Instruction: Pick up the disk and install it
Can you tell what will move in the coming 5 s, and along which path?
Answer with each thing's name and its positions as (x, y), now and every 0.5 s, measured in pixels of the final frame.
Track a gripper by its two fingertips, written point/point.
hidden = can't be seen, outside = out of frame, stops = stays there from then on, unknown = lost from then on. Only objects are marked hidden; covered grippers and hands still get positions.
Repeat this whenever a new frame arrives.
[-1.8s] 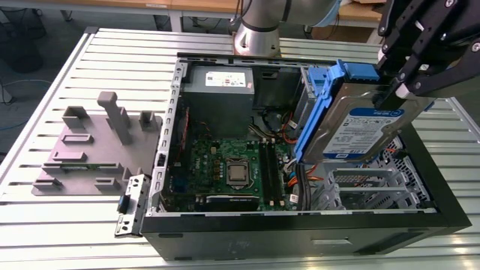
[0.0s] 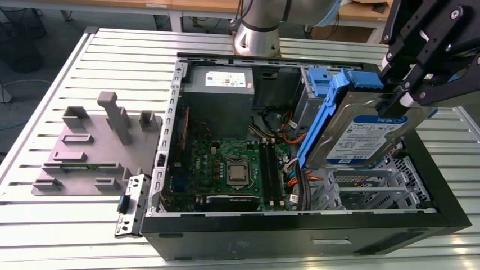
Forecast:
hard disk in blue caddy: (366, 124) (367, 126) (367, 128) (369, 130) (374, 131) (384, 132) (391, 132) (394, 134) (397, 135) (400, 136) (404, 137)
black robot gripper: (385, 113)/(379, 100) (385, 115)/(379, 103) (385, 118)/(379, 106) (387, 121)/(382, 109) (393, 122)/(388, 110) (404, 123)/(399, 111) (412, 124)/(407, 111) (416, 125)/(411, 113) (420, 126)/(414, 114) (424, 127)/(418, 115) (429, 129)/(423, 117)

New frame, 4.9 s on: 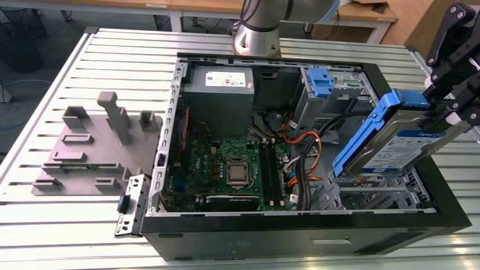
black robot gripper: (427, 128)/(421, 116) (433, 130)/(427, 118) (434, 132)/(428, 120) (433, 134)/(427, 122) (431, 135)/(425, 123) (430, 136)/(424, 124) (429, 137)/(423, 125) stops

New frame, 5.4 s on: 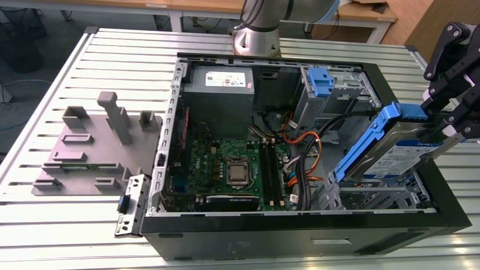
hard disk in blue caddy: (404, 145) (406, 145) (405, 145) (404, 146) (403, 146) (402, 147) (402, 147) (401, 147) (401, 148) (398, 150) (395, 152)
black robot gripper: (426, 139)/(420, 127) (427, 139)/(421, 127) (427, 139)/(421, 127) (425, 140)/(419, 128) (424, 140)/(418, 128) (423, 141)/(417, 129) (423, 141)/(417, 129) (423, 141)/(417, 130) (422, 142)/(416, 130) (420, 144)/(414, 133) (417, 147)/(411, 136)

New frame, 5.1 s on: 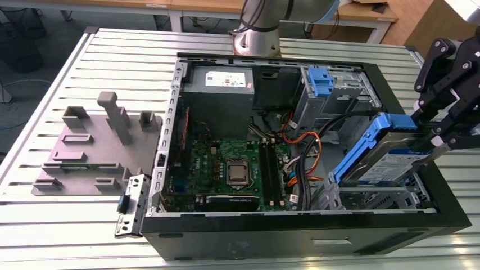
hard disk in blue caddy: (395, 152) (391, 155) (387, 159) (383, 162) (379, 165) (376, 168) (373, 171) (371, 174) (368, 176) (366, 178) (364, 180)
black robot gripper: (416, 148)/(410, 137) (412, 151)/(406, 140) (408, 155)/(402, 144) (404, 158)/(398, 148) (400, 162)/(395, 151) (396, 165)/(391, 155) (392, 168)/(387, 158) (389, 172)/(383, 162) (386, 174)/(381, 165) (383, 177)/(378, 167) (380, 179)/(376, 170)

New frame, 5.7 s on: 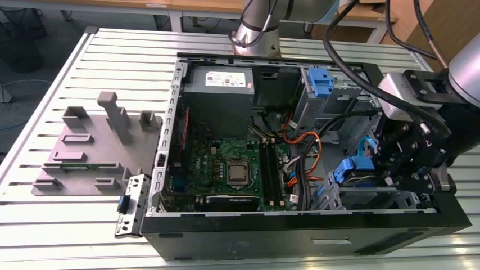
hard disk in blue caddy: (361, 183) (360, 184) (356, 189) stops
black robot gripper: (377, 183)/(372, 173) (377, 184)/(370, 169) (377, 186)/(367, 163) (377, 187)/(366, 162) (377, 187)/(366, 161) (376, 185)/(365, 160) (376, 184)/(365, 159) (377, 183)/(366, 158) (378, 182)/(367, 156) (380, 180)/(368, 155) (381, 179)/(370, 153)

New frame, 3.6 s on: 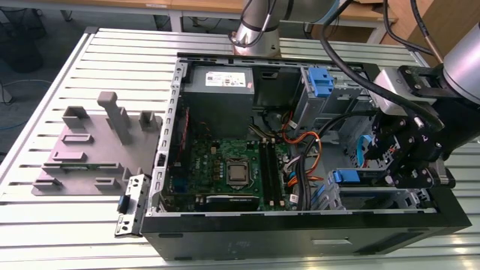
black robot gripper: (377, 183)/(366, 157) (379, 182)/(367, 156) (380, 180)/(369, 155) (382, 179)/(370, 153) (383, 176)/(371, 151) (385, 173)/(373, 147) (386, 170)/(374, 145) (385, 169)/(373, 144) (383, 168)/(372, 143) stops

